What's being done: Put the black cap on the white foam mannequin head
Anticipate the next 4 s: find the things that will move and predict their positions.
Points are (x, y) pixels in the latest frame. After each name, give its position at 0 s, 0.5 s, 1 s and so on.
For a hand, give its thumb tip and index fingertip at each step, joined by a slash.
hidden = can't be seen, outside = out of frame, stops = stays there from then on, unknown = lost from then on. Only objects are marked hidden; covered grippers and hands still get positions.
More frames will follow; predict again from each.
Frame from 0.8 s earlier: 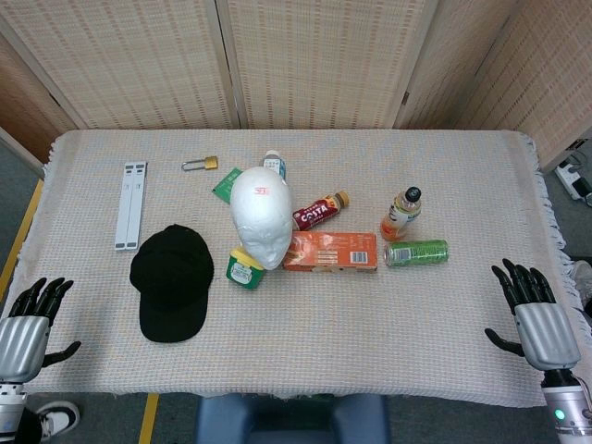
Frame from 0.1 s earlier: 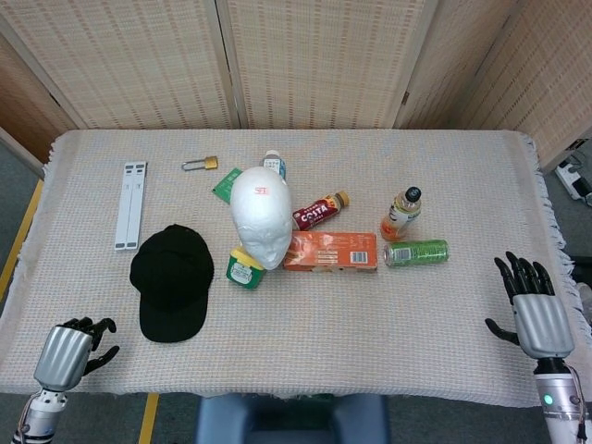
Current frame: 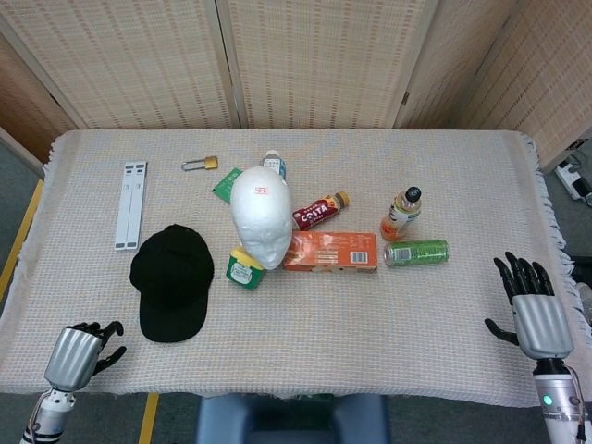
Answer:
black baseball cap: (172, 281) (172, 281) (172, 281) (172, 276) (170, 260) (152, 224) (145, 168) (210, 172) (248, 207)
left robot hand: (125, 348)/(121, 334) (163, 350)/(163, 336) (174, 344)/(177, 331) (166, 330)/(169, 317) (154, 308)/(154, 296) (127, 270)/(123, 258) (109, 220)/(103, 210) (169, 224)/(167, 214) (211, 253)/(212, 246)

